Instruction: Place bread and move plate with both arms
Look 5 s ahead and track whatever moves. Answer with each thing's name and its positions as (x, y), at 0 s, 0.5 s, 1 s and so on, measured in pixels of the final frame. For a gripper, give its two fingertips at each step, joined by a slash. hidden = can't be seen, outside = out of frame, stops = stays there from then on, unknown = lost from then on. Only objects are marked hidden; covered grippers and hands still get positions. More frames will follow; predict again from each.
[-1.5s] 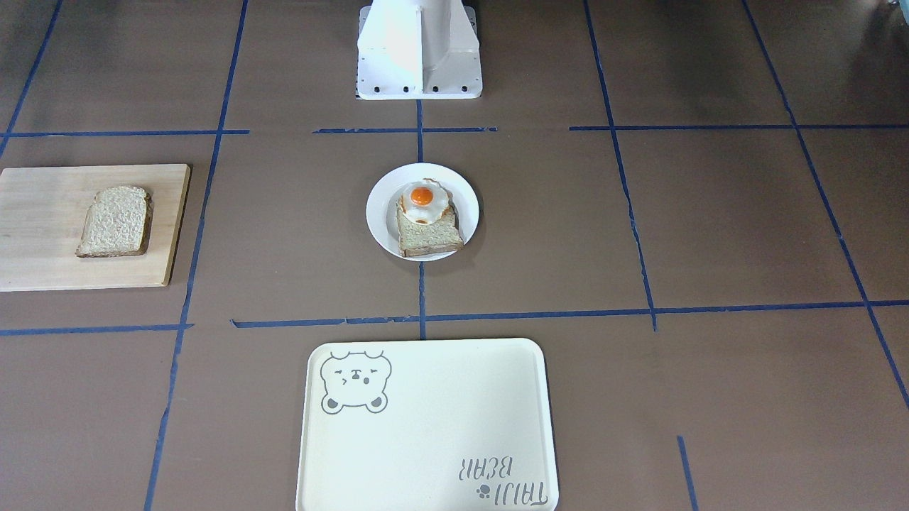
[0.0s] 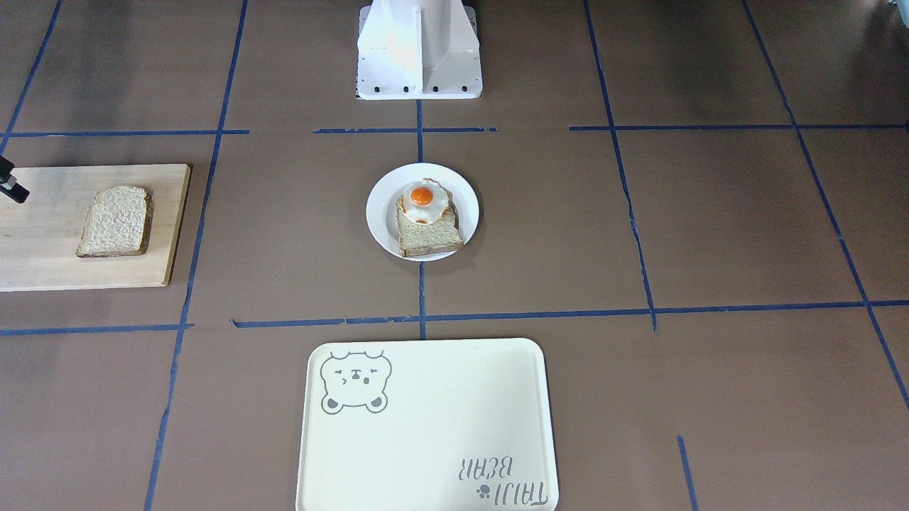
plain bread slice: (115, 221) (115, 221) (115, 221) (115, 221) (118, 221) (122, 220) (126, 219) (142, 213) (160, 206) (198, 201) (281, 201)
robot's right gripper: (21, 198)/outside (81, 216)/(41, 223) (92, 233)/(56, 238) (106, 236)/(72, 241) (107, 237)/(78, 242) (101, 239)/(89, 241) (96, 239)/(95, 239) (104, 229)/(104, 229) (120, 212)/(120, 212) (158, 211)/(158, 211) (267, 215)/(267, 215)

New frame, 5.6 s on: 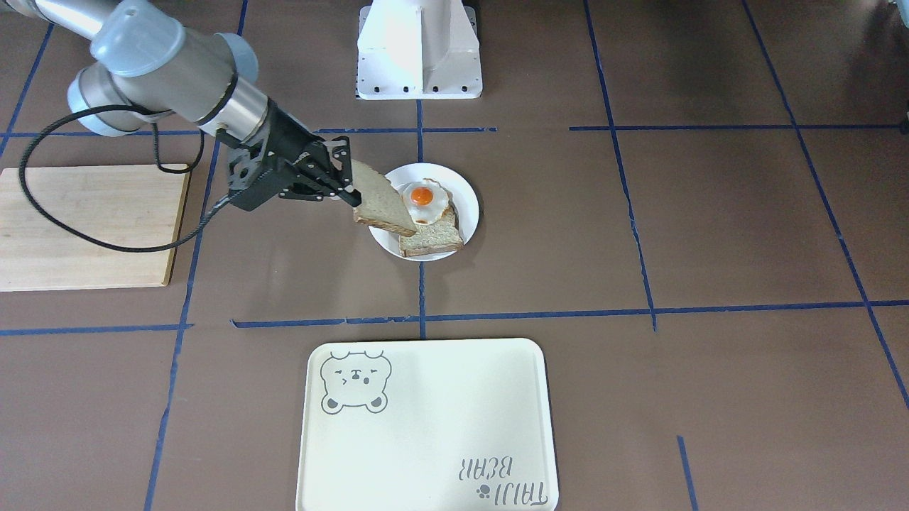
plain bread slice: (381, 200) (415, 205) (436, 209) (428, 212) stops
robot's left gripper: outside/(903, 129) outside/(903, 129) outside/(903, 129) outside/(903, 129) outside/(903, 129) outside/(908, 142) outside (905, 188)/(851, 168) (758, 192)/(716, 178) (605, 199)/(570, 194) (511, 184)/(481, 177)
robot's right gripper: (402, 196)/(402, 196) (424, 203)/(423, 203) (409, 211)/(409, 212) (401, 221)/(400, 221) (404, 222)/(376, 232) (318, 250)/(264, 262) (110, 241)/(43, 262) outside outside stops

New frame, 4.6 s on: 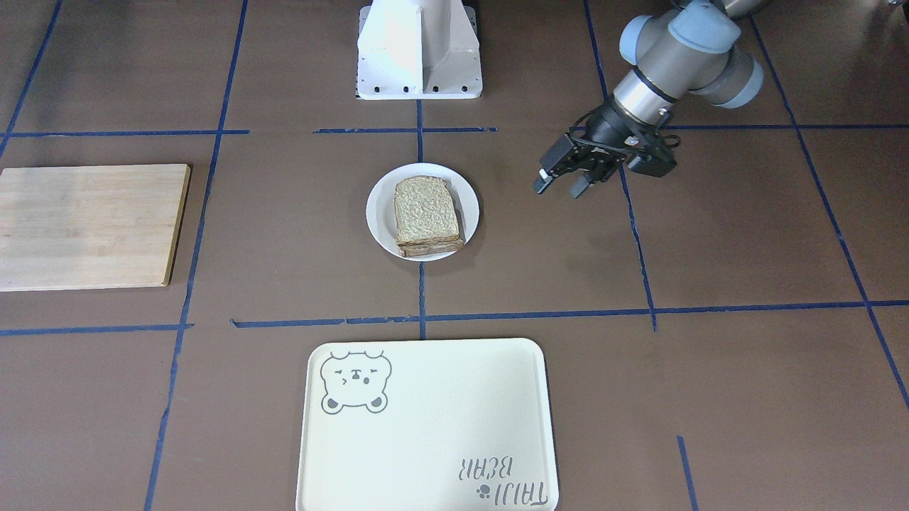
plain bread slice: (428, 212) (428, 212) (428, 212) (428, 212) (426, 212) (422, 212) (418, 212) (424, 249) (433, 299) (439, 365) (445, 432)
round white plate: (422, 212) (422, 212) (422, 212) (422, 212) (421, 211) (419, 211) (416, 209) (420, 244) (426, 291) (432, 356) (438, 421)
bread slice with egg topping: (429, 227) (429, 227) (429, 227) (429, 227) (428, 227) (425, 227) (422, 226) (429, 262) (438, 310) (444, 374) (450, 439)
robot's left gripper: (574, 195)/(541, 191) (503, 184)/(474, 177) (484, 199)/(466, 195) (479, 209)/(466, 206) (473, 207)/(464, 206) (467, 206)/(460, 204) (457, 195)/(456, 195) (458, 199)/(458, 198) (470, 288)/(469, 288) (469, 380)/(468, 381) (471, 386)/(465, 392)

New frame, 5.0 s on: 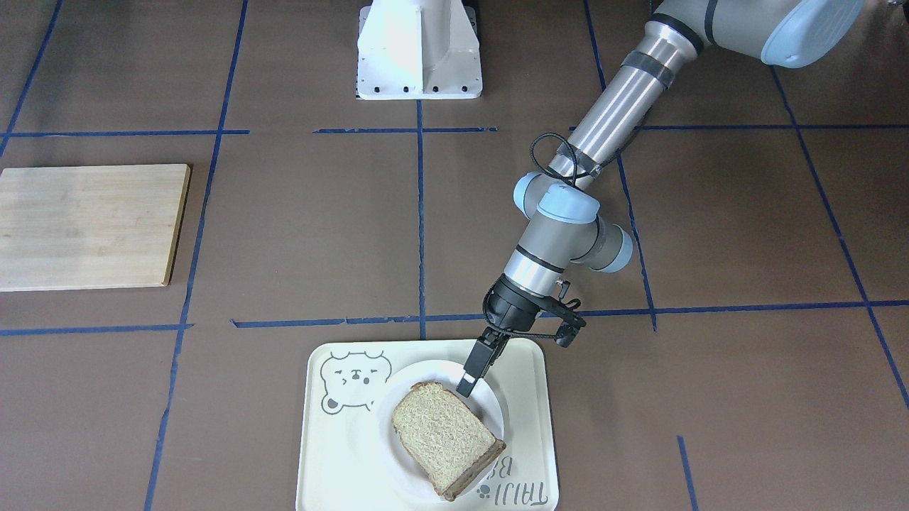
robot's left gripper: (472, 384)/(464, 392) (491, 326)/(476, 336) (586, 277)/(567, 276) (737, 283)/(701, 275) (899, 275)/(841, 262) outside/(899, 197) outside/(891, 151) outside/(890, 145) outside/(895, 142) stops

